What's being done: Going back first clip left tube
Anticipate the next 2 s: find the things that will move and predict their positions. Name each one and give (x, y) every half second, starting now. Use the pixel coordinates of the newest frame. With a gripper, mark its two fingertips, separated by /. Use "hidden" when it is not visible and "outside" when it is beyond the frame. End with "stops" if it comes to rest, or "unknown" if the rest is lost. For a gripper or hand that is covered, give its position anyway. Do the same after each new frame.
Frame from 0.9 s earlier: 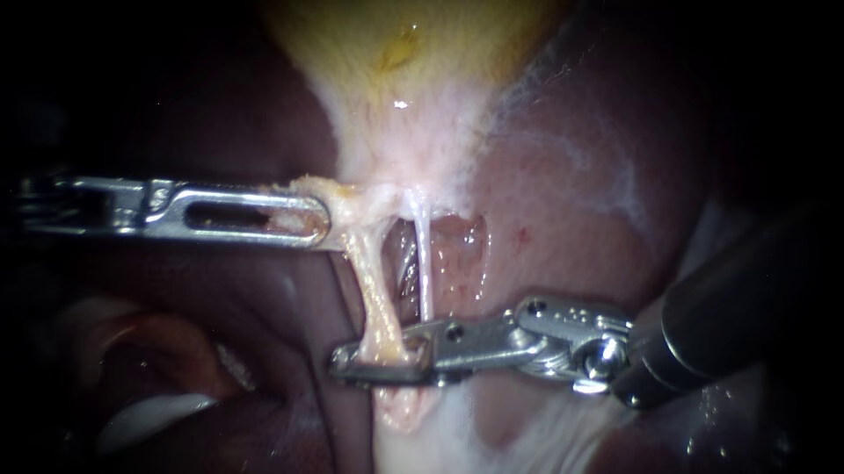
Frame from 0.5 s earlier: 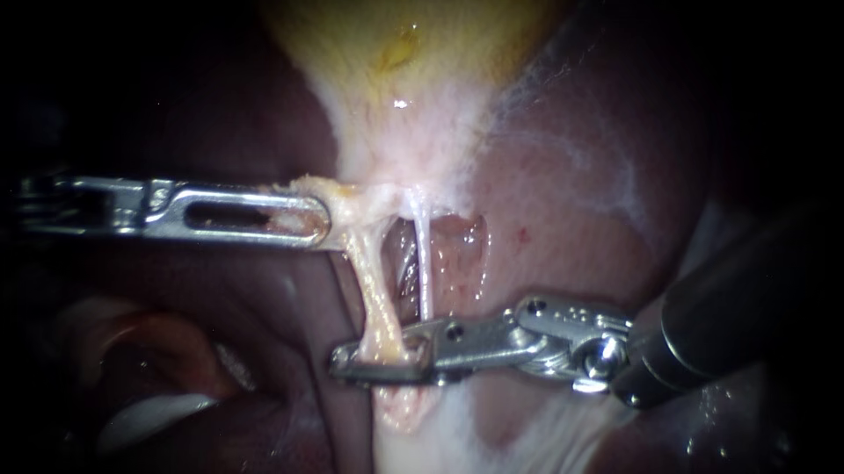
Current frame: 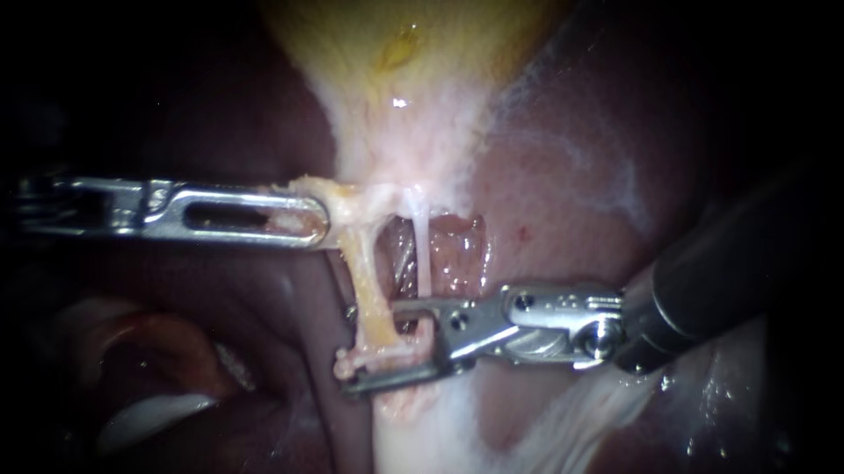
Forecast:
left gripper: (328, 222)/(324, 217) (328, 222)/(324, 217) (332, 224)/(328, 218) (358, 229)/(353, 222) (401, 230)/(396, 219)
right gripper: (348, 311)/(343, 388) (396, 280)/(397, 362) (511, 218)/(511, 305) (520, 216)/(521, 306) (520, 219)/(521, 307)

